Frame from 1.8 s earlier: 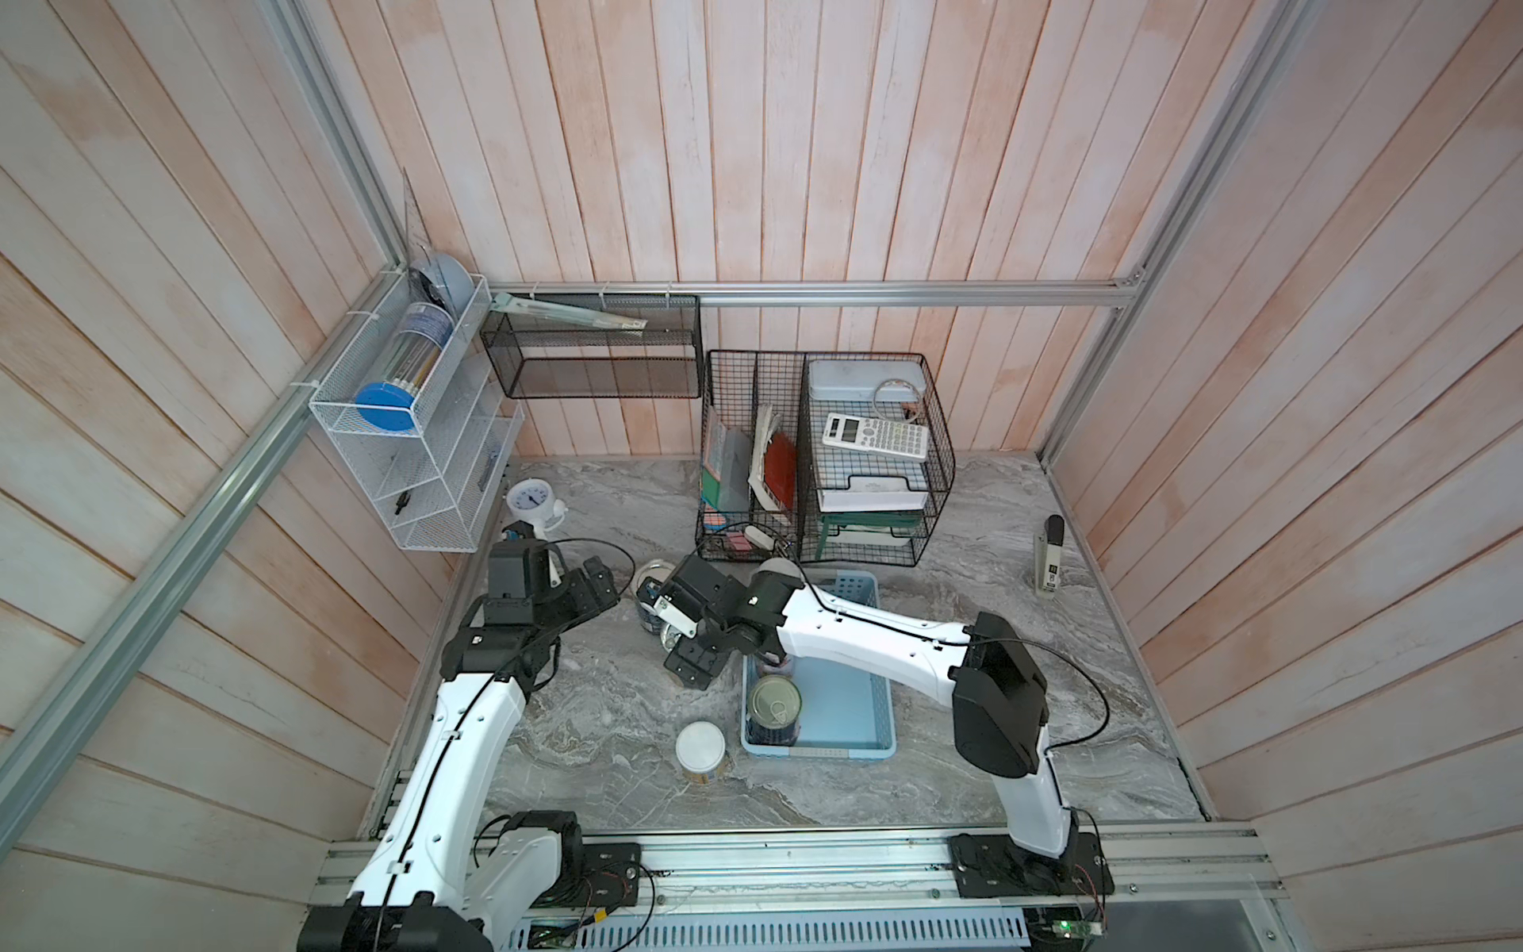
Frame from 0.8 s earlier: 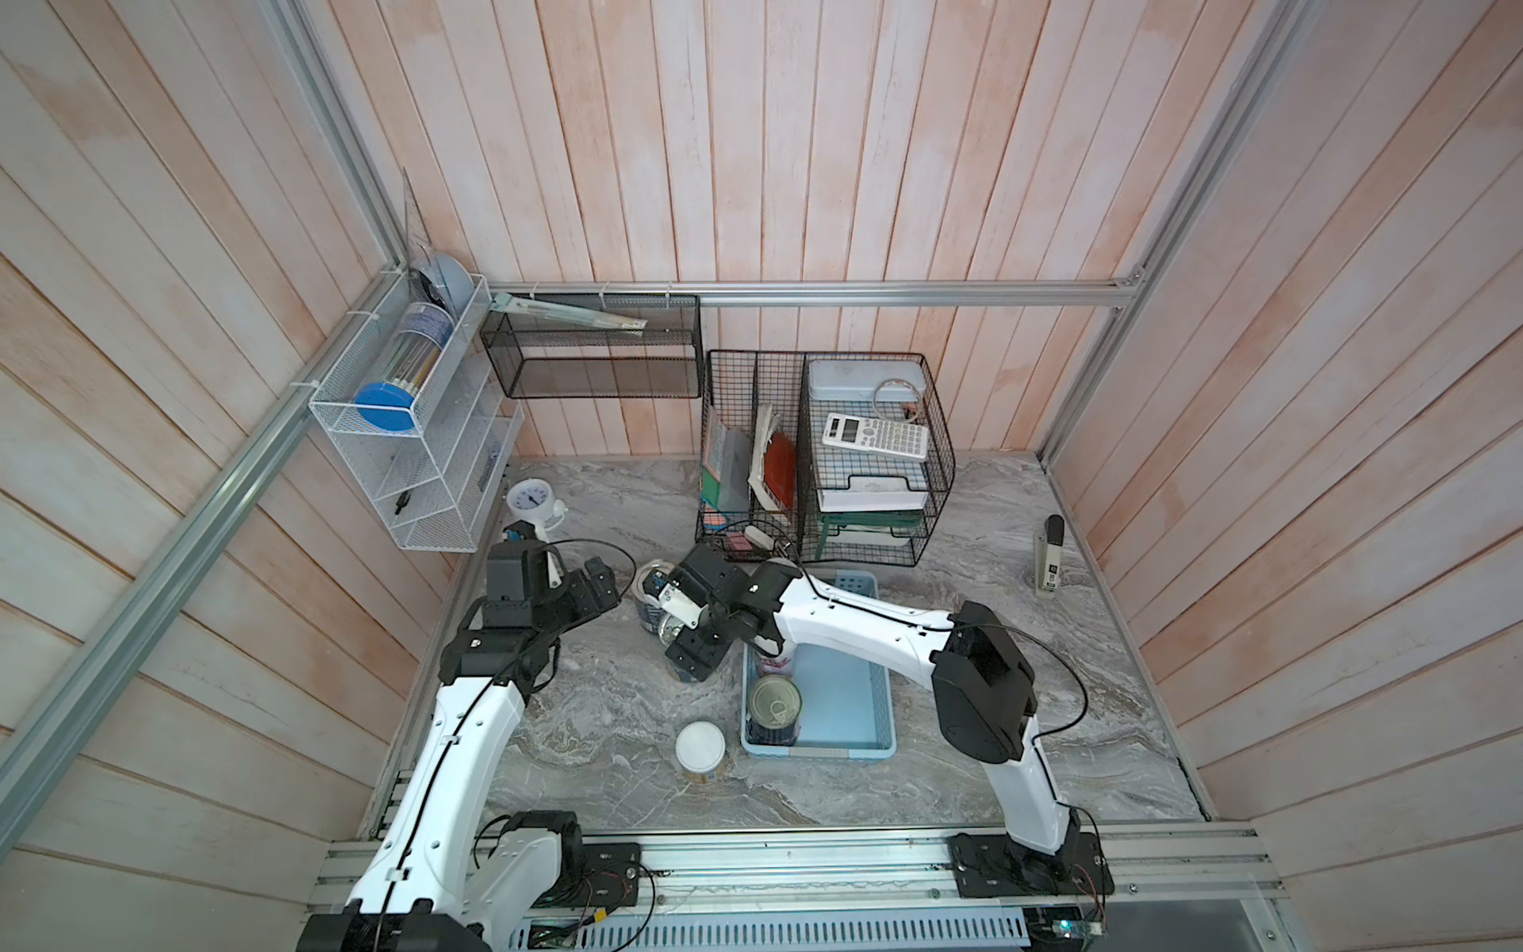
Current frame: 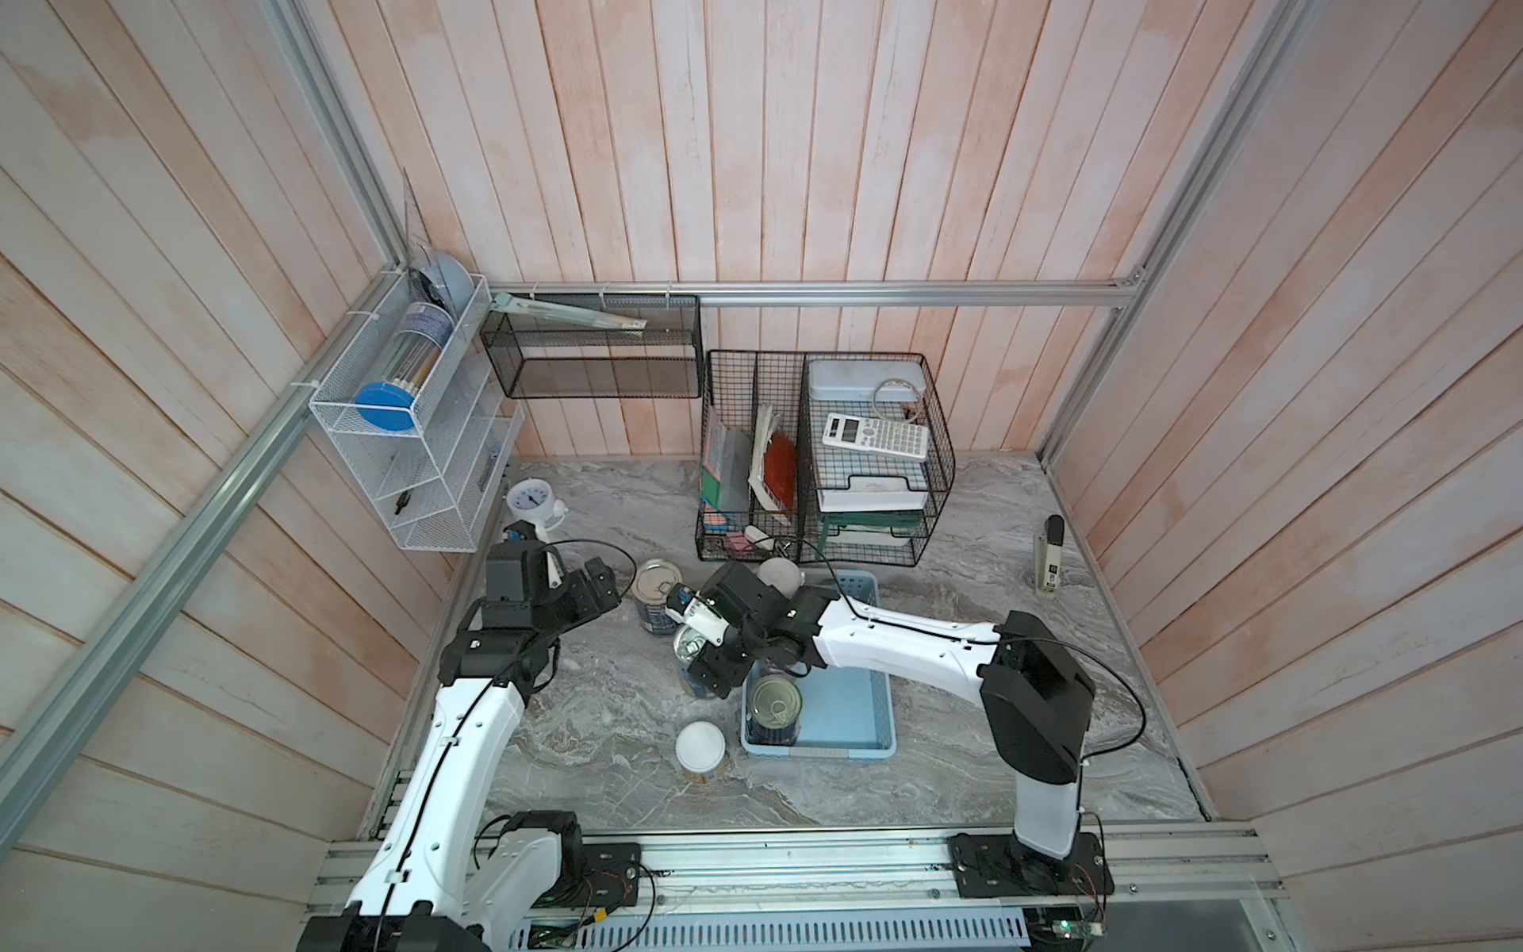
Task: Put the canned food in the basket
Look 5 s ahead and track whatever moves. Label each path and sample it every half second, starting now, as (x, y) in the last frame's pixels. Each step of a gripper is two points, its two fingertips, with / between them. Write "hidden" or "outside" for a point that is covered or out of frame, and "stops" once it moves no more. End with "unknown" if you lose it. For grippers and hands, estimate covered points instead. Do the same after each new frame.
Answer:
blue labeled can: (700, 659) (700, 628) (750, 571) (859, 602) (840, 600) (838, 598) (838, 605) stops
robot's left gripper: (554, 600)/(611, 574) (554, 599)/(611, 574) (554, 598)/(612, 572) (557, 597)/(614, 572) (557, 597)/(614, 572) (557, 598)/(614, 572) (558, 599)/(615, 573) (558, 599)/(614, 573) (512, 609)/(566, 572) stops
robot's right gripper: (691, 676)/(720, 628) (700, 669)/(729, 618) (739, 593)/(781, 545) (843, 610)/(893, 579) (828, 603)/(874, 579) (821, 602)/(866, 578) (823, 608)/(867, 583) (832, 555)/(887, 529) (692, 543)/(730, 501) (656, 583)/(690, 544) (645, 600)/(676, 560)

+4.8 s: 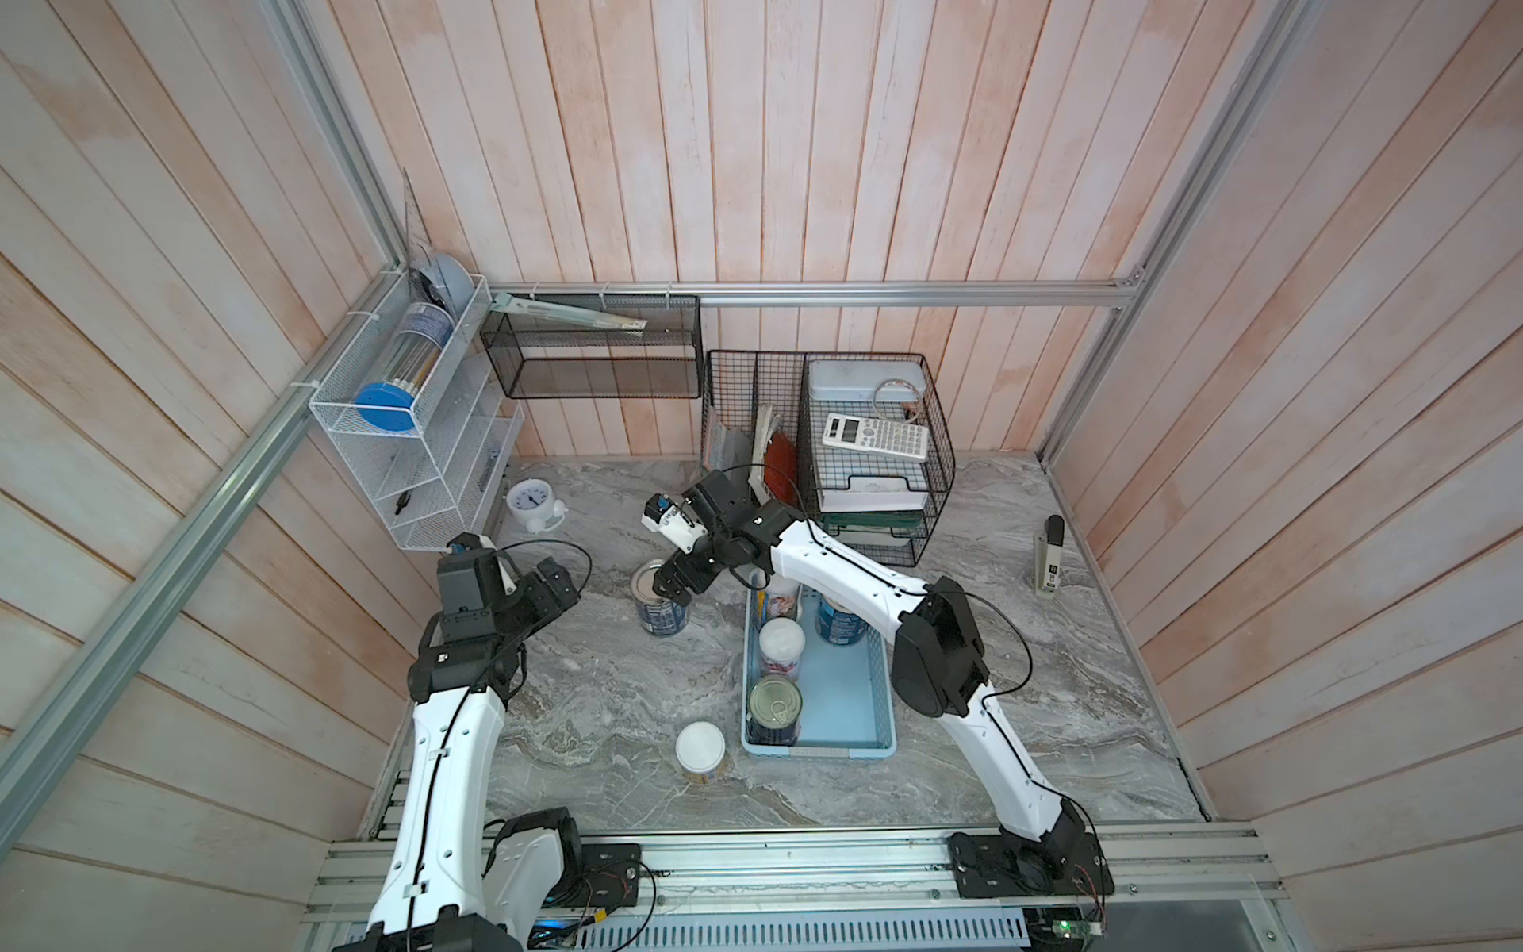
dark blue labeled can: (657, 597) (657, 597) (655, 600) (650, 607) (650, 607) (692, 597) (788, 623) (836, 647) stops
robot's right gripper: (653, 592)/(685, 553) (642, 607)/(672, 567) (638, 616)/(665, 571) (640, 632)/(664, 588) (639, 630)/(662, 589) (668, 633)/(694, 585) (808, 642)/(849, 592) (848, 677)/(893, 643) (830, 658)/(873, 630) stops

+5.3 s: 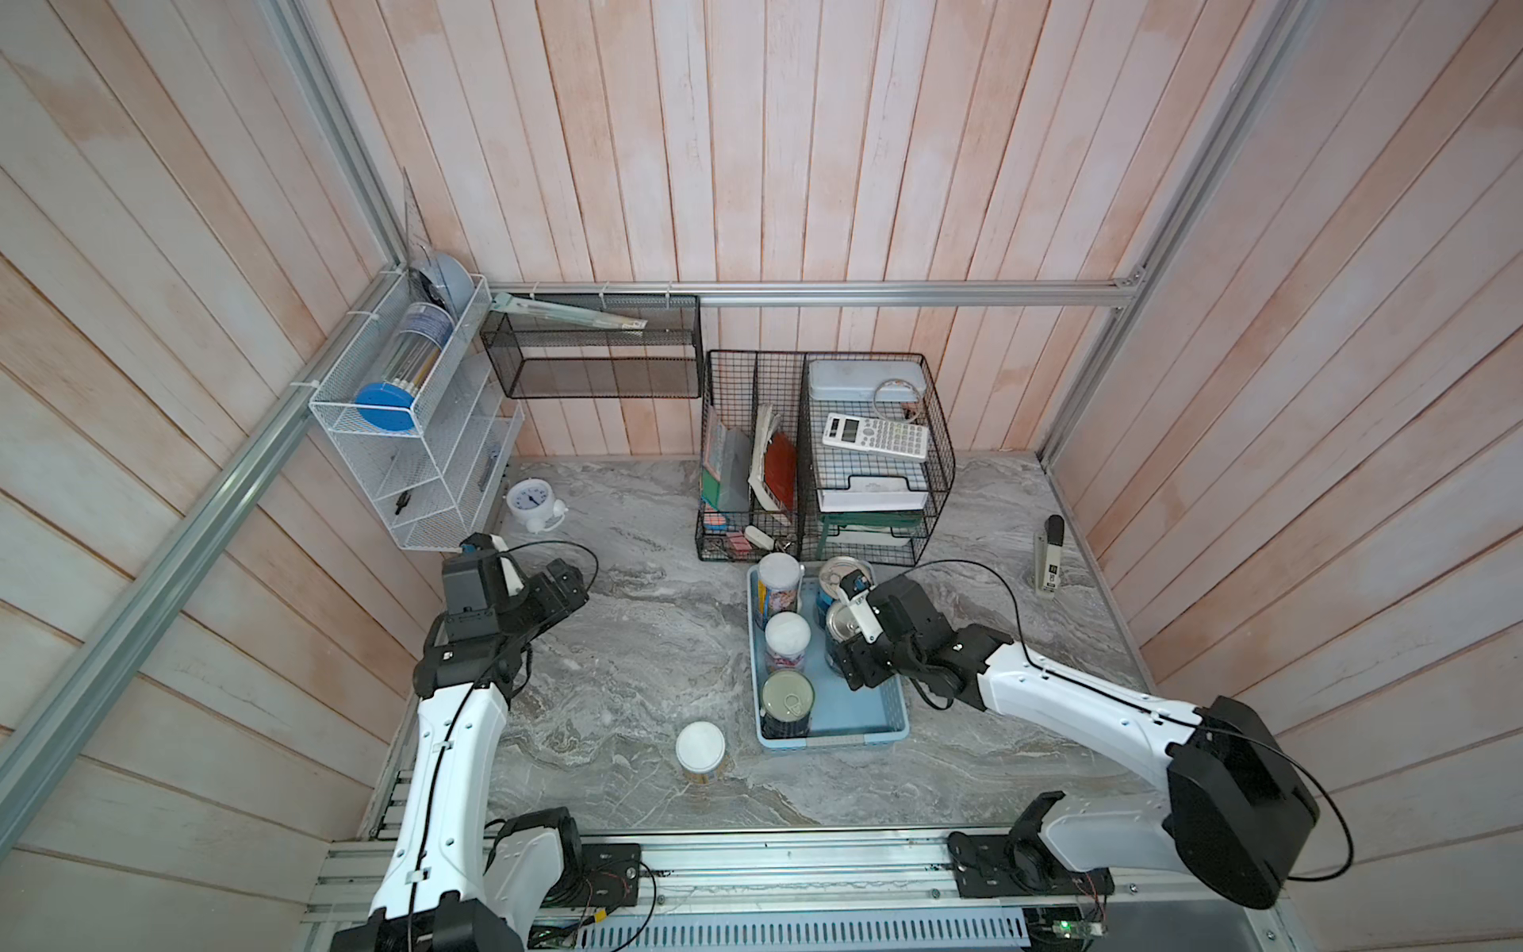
robot's left gripper: (527, 608)/(578, 574) (530, 609)/(581, 575) (532, 608)/(583, 575) (533, 608)/(584, 574) (544, 608)/(595, 576) (574, 616)/(630, 592) (588, 623)/(645, 599) (586, 642)/(642, 614) (604, 645)/(661, 620) (637, 653)/(695, 636) (639, 652)/(697, 635)
robot's right gripper: (834, 654)/(878, 627) (838, 652)/(883, 626) (832, 646)/(881, 617) (823, 625)/(874, 590) (710, 732)/(738, 668) (681, 764)/(701, 700) (685, 778)/(701, 721) (693, 772)/(707, 723) (749, 706)/(777, 659) (832, 692)/(867, 661) (838, 695)/(873, 669)

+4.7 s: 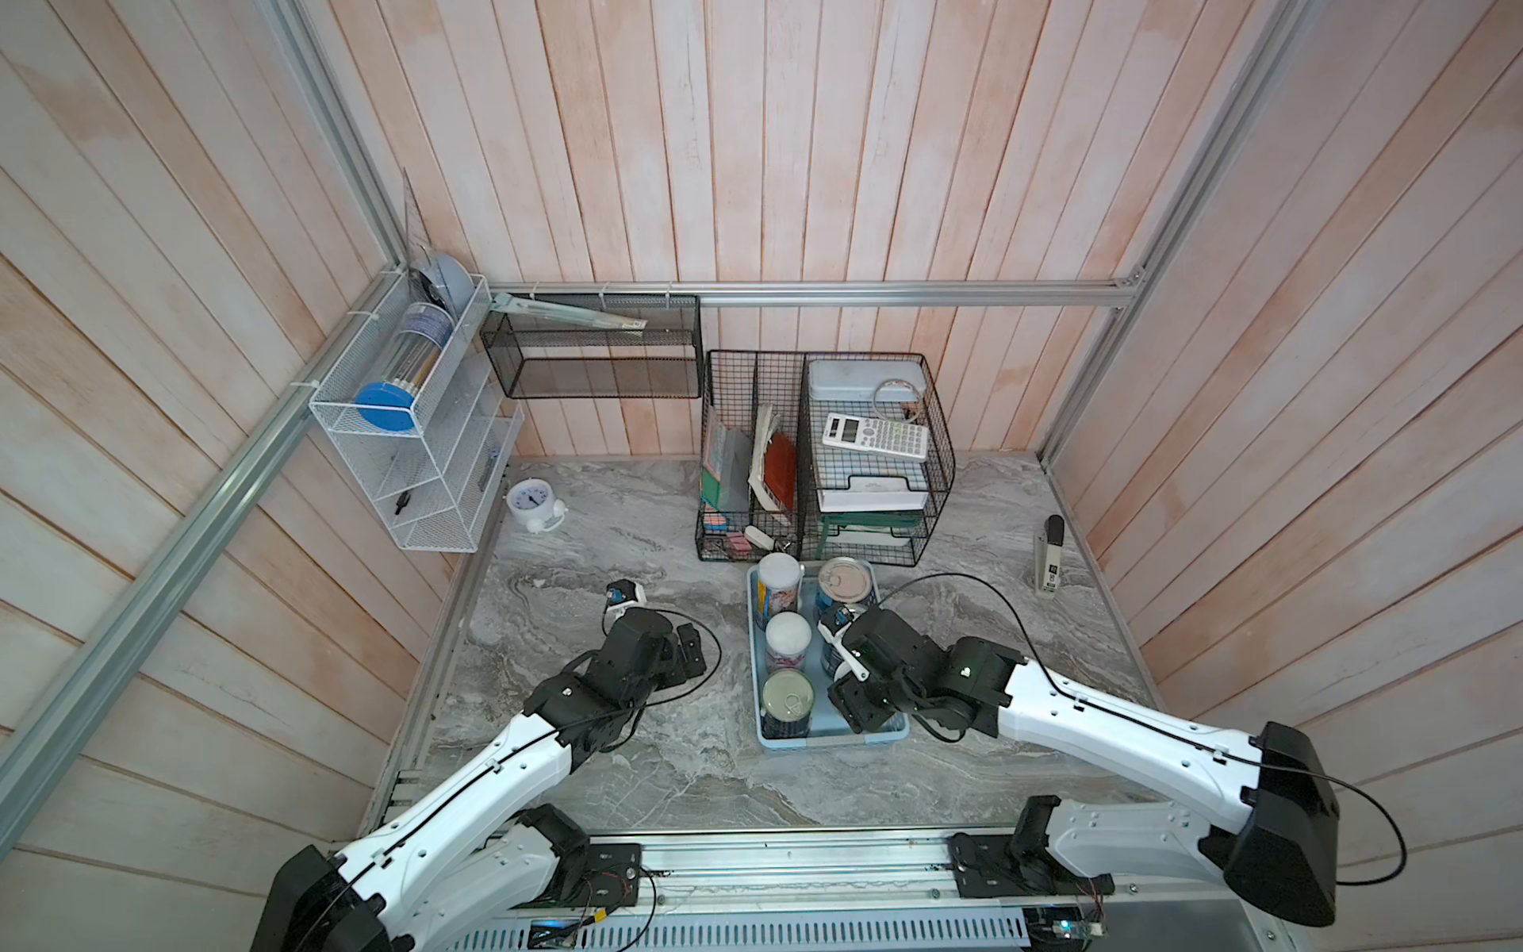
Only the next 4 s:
robot's left gripper: (639, 653)/(697, 636) (640, 651)/(698, 635) (640, 652)/(698, 635) (640, 651)/(698, 634) (640, 651)/(698, 635) (640, 652)/(698, 635) (610, 636)/(664, 610) (519, 590)/(574, 556) (504, 609)/(560, 580)
robot's right gripper: (832, 697)/(868, 667) (835, 695)/(870, 671) (822, 703)/(867, 674) (830, 664)/(883, 636) (823, 681)/(875, 650) (830, 711)/(882, 677) (897, 588)/(964, 583) (1010, 585)/(1075, 606) (1001, 590)/(1065, 606)

